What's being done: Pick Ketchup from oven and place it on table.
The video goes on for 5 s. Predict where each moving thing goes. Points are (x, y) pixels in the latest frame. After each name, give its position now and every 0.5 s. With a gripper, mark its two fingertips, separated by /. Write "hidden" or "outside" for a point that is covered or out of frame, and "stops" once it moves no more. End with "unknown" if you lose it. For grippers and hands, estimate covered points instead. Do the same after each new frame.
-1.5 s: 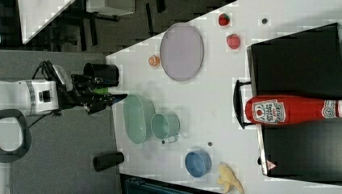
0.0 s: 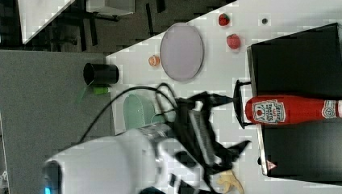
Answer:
red ketchup bottle: (293, 109) (293, 109) (260, 98) (198, 84) (151, 74) (177, 83) (203, 93) (216, 101) (220, 106) stops
robot gripper: (236, 100)/(251, 141) (257, 97)/(265, 129) (230, 96)/(238, 117) (179, 87)/(190, 103) (141, 81)/(154, 92) (167, 89)/(179, 101) (193, 98)/(203, 110) (200, 95)/(210, 111) (168, 86)/(179, 106) (104, 75)/(117, 97) (117, 93)/(128, 115)

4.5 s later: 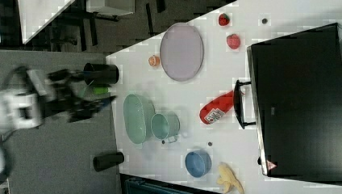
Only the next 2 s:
robot gripper: (103, 74)/(116, 96) (117, 92)/(127, 115) (123, 101)/(133, 124) (120, 98)/(130, 122) (119, 96)/(129, 121)

